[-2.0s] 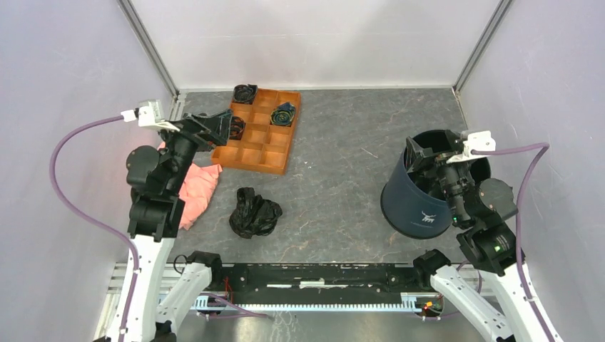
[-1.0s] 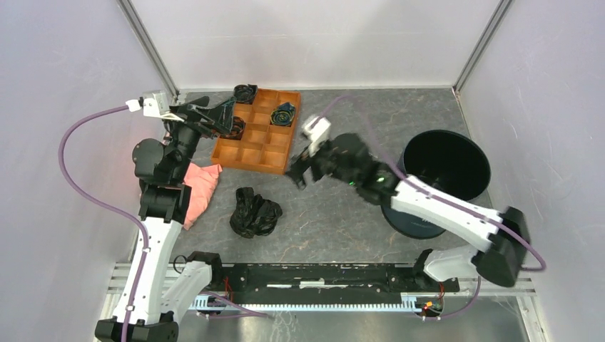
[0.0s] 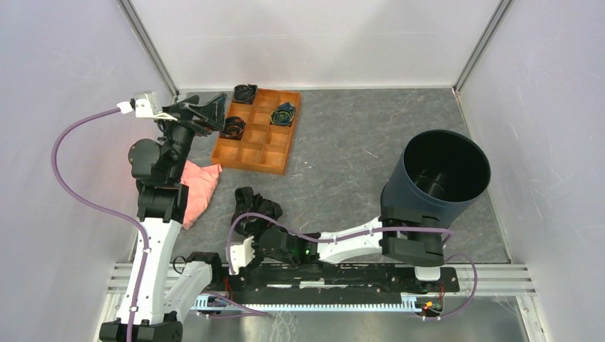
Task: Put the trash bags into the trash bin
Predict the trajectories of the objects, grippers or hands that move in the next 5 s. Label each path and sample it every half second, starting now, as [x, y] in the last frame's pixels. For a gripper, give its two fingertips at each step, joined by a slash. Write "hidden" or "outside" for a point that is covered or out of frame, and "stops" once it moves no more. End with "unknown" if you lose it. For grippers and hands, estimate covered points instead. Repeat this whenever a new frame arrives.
black trash bag: [254, 214] [262, 217] [277, 203] [293, 188] [318, 155] [333, 145] [331, 157] [322, 174] [303, 177] [293, 172] [307, 178]
robot's left gripper: [197, 94]/[222, 92] [198, 95]/[223, 92] [204, 94]/[228, 93] [237, 97]/[253, 96] [288, 113]/[299, 122] [335, 153]/[349, 174] [320, 149]/[322, 151] [308, 139]/[308, 139] [290, 133]/[290, 133] [275, 127]/[275, 127] [299, 137]/[299, 137]
robot's right gripper: [250, 239]/[248, 214] [260, 216]/[261, 216] [291, 172]/[291, 172] [310, 152]/[310, 152] [330, 133]/[330, 133] [338, 122]/[338, 122] [348, 131]/[348, 131] [341, 148]/[360, 141] [335, 168]/[358, 150] [323, 182]/[339, 157] [305, 169]/[317, 152]

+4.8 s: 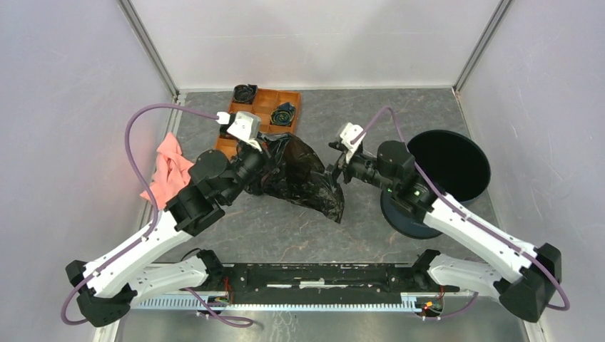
black trash bag: [301, 177] [320, 182] [342, 176] [364, 167] [363, 158] [362, 153] [356, 163] [317, 143] [298, 194] [294, 197] [298, 182]
robot's left gripper: [290, 133]/[290, 133] [299, 134]/[320, 148] [321, 145]/[340, 165] [341, 169]/[357, 185] [338, 169]/[354, 184] [338, 162]/[352, 179] [325, 162]/[325, 162] [281, 68]/[281, 68] [268, 173]/[268, 173] [254, 156]/[254, 156] [261, 174]/[261, 174]
robot's right gripper: [312, 171]/[328, 146] [336, 145]/[336, 145] [370, 129]/[370, 129] [369, 127]/[369, 127] [364, 121]/[364, 121] [361, 107]/[361, 107] [363, 121]/[363, 121] [357, 86]/[357, 86] [342, 166]/[342, 166] [337, 141]/[337, 141] [335, 169]/[335, 169]

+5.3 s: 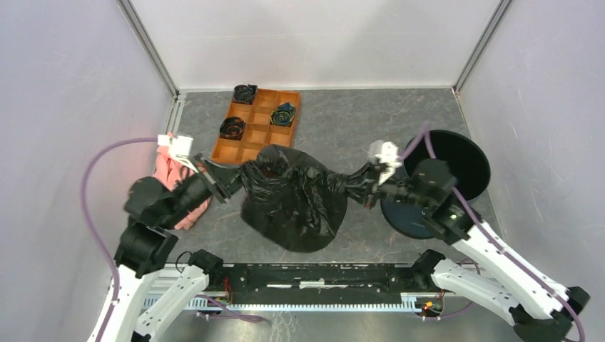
black trash bag: [294, 198] [293, 194] [293, 192] [291, 203] [289, 211] [293, 197] [365, 154] [479, 121] [543, 135] [550, 153] [515, 146]
dark blue trash bin: [436, 184] [436, 184] [436, 184] [436, 184] [436, 184] [436, 184] [436, 184] [436, 184] [436, 184] [432, 186] [400, 197]
robot's left gripper: [257, 165]/[257, 165] [255, 158]/[255, 158] [249, 167]/[249, 167] [283, 148]/[283, 148] [284, 143]/[284, 143] [269, 144]/[273, 143] [232, 148]/[250, 146] [325, 162]/[343, 163] [392, 145]/[419, 152] [402, 153]/[409, 155] [371, 159]/[371, 159]
robot's right gripper: [331, 184]/[331, 183] [327, 152]/[327, 152] [329, 174]/[329, 174] [310, 168]/[311, 167] [265, 194]/[287, 175] [289, 184]/[289, 184] [380, 127]/[380, 127] [521, 104]/[521, 104] [604, 115]/[604, 115] [595, 119]/[595, 119] [510, 100]/[510, 100]

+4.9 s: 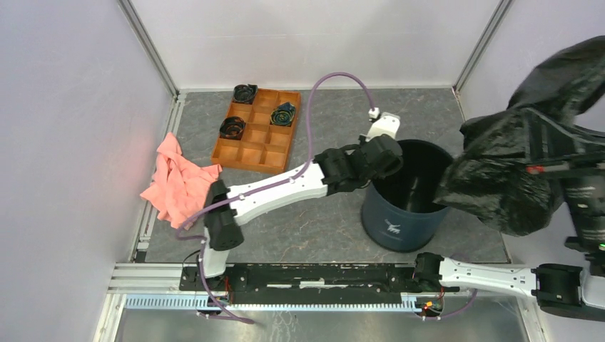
black trash bag: [527, 149] [448, 136] [387, 133] [371, 134] [384, 147] [402, 163] [394, 179] [383, 193] [384, 197] [391, 193] [395, 190]
dark blue trash bin: [410, 196] [374, 202] [368, 203] stops
robot's left gripper: [377, 158]/[377, 158] [318, 163]/[336, 169] [310, 168]/[325, 189] [357, 173]/[368, 198] [299, 134]/[325, 143] [334, 137]/[356, 145] [330, 123]/[357, 133] [375, 164]/[383, 168] [366, 155]/[385, 163] [324, 134]/[341, 144] [358, 181]/[371, 187]
robot's right gripper: [523, 103]/[524, 103] [395, 96]/[395, 96] [382, 103]/[382, 103] [396, 106]/[396, 106] [407, 124]/[407, 124] [428, 139]/[428, 139] [397, 151]/[397, 151] [375, 164]/[375, 164] [387, 158]/[387, 158] [396, 155]/[396, 155] [389, 136]/[389, 136]

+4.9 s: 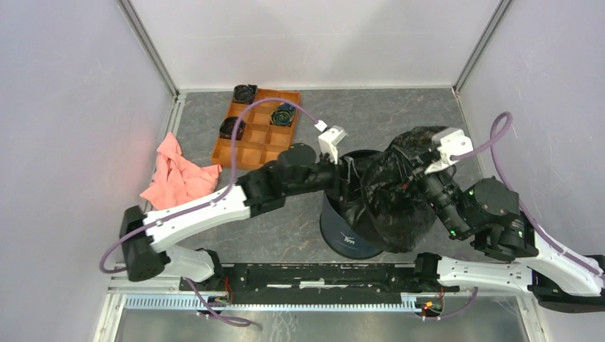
black trash bag: [397, 191] [382, 181] [378, 178] [367, 175] [356, 182] [349, 178] [344, 167] [342, 161] [341, 157] [343, 152] [348, 150]
dark blue trash bin: [366, 204] [351, 202] [349, 202] [349, 202] [349, 202] [349, 199] [345, 186] stops
robot's left gripper: [359, 180]/[372, 188] [336, 171]/[357, 180] [360, 210]/[376, 237] [330, 179]/[346, 185] [314, 193]/[335, 213] [286, 196]/[311, 206] [287, 190]/[313, 197] [276, 168]/[301, 176] [281, 125]/[307, 129] [325, 126]/[336, 129] [337, 118]/[337, 118]
robot's right gripper: [390, 143]/[390, 143] [385, 135]/[385, 135] [385, 125]/[385, 125] [352, 143]/[353, 143] [347, 174]/[347, 174] [332, 163]/[332, 163] [316, 149]/[316, 149] [328, 147]/[330, 145] [342, 139]/[343, 139] [355, 138]/[355, 138] [370, 141]/[371, 140]

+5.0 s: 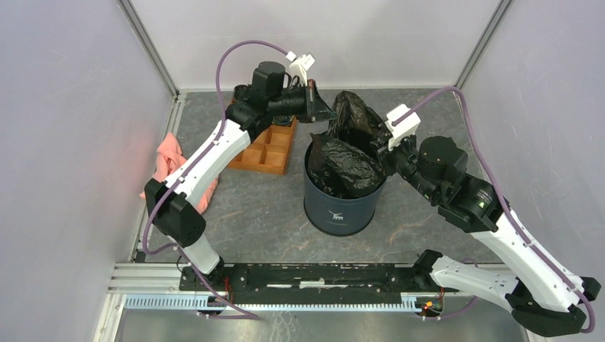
black trash bag: [349, 150] [353, 148] [356, 151] [352, 154] [352, 156] [348, 156] [351, 157] [356, 158] [357, 159] [356, 160] [354, 162]
robot's left gripper: [337, 116]/[337, 116] [310, 102]/[310, 102] [308, 115]/[308, 115] [309, 114]/[309, 114] [311, 111]/[311, 111] [311, 107]/[311, 107] [311, 108]/[311, 108] [310, 123]/[310, 123] [298, 143]/[298, 143] [297, 150]/[297, 150] [297, 152]/[297, 152]
robot's right gripper: [372, 141]/[373, 141] [398, 168]/[406, 165] [414, 141]/[445, 132] [392, 155]/[421, 145] [388, 151]/[420, 141] [352, 147]/[374, 126] [381, 125]/[381, 125] [390, 148]/[390, 148] [399, 130]/[422, 125] [349, 122]/[364, 105] [311, 148]/[317, 137]

